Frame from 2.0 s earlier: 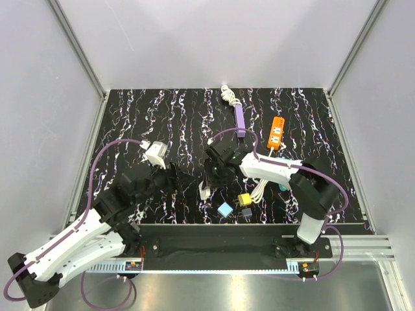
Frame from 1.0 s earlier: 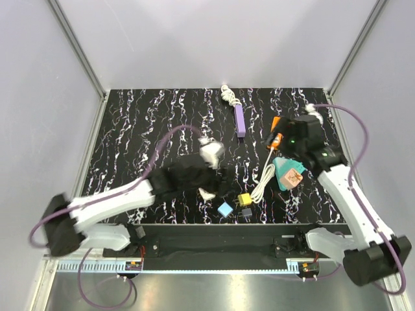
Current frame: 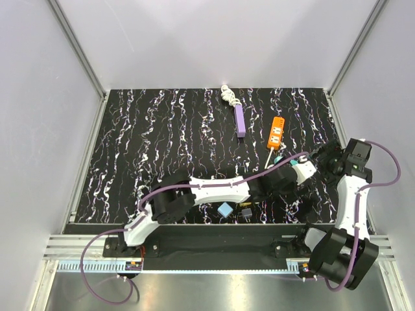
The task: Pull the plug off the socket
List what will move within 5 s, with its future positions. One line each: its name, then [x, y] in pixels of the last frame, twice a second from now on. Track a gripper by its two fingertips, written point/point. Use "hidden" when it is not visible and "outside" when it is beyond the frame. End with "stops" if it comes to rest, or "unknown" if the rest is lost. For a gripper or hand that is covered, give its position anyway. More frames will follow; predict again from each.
teal triangular socket: [287, 170] [288, 169] [291, 164] [293, 161] [295, 163] [296, 164] [296, 164] [296, 162] [294, 162] stops
robot's left gripper: [284, 173]/[297, 192] [282, 172]/[292, 184] [282, 166]/[291, 176] [281, 162]/[291, 170] [283, 164]/[292, 172] [284, 165]/[293, 172] [284, 164]/[294, 171] [284, 160]/[294, 165] [281, 160]/[292, 165] [278, 160]/[289, 163] [277, 160]/[288, 163]
robot's right gripper: [307, 156]/[318, 174] [304, 158]/[315, 176] [300, 165]/[310, 182] [303, 160]/[309, 175] [299, 161]/[303, 173] [300, 161]/[301, 165] [300, 161]/[302, 165] [299, 157]/[300, 161] [297, 157]/[299, 162] stops

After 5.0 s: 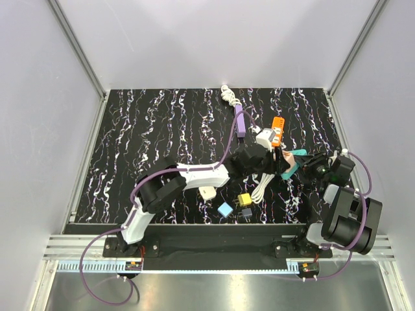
pink cube plug: [287, 161] [286, 160] [286, 160] [290, 156] [284, 120] [247, 134] [205, 175] [185, 199] [183, 204] stops
teal triangular socket: [291, 162] [291, 162] [291, 161] [295, 159] [293, 161] [292, 161] [292, 161] [292, 161] [292, 161] [293, 160] [298, 149]
robot's left gripper: [277, 160]/[289, 163] [278, 158]/[290, 161] [275, 159]/[287, 161] [283, 153]/[295, 157] [273, 123]/[285, 122] [245, 137]/[258, 142] [183, 185]/[197, 187] [175, 204]/[188, 204] [175, 204]/[189, 205] [174, 199]/[191, 201] [175, 193]/[193, 196]
robot's right gripper: [294, 157]/[296, 162] [295, 156]/[296, 160] [292, 157]/[294, 161] [299, 154]/[301, 158] [297, 157]/[299, 161] [297, 157]/[299, 161] [297, 157]/[299, 161] [297, 157]/[298, 161] [297, 157]/[298, 161] [297, 156]/[299, 161] [305, 143]/[307, 147]

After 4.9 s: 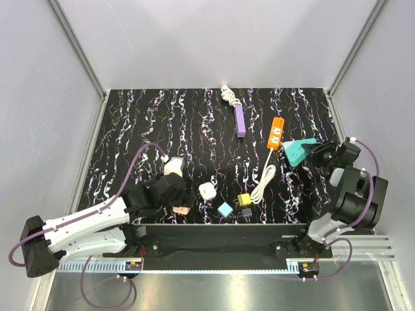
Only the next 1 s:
teal triangular socket: [298, 150] [300, 139] [300, 140]
robot's right gripper: [303, 146]/[305, 150] [306, 134]/[307, 139] [309, 133]/[316, 149]

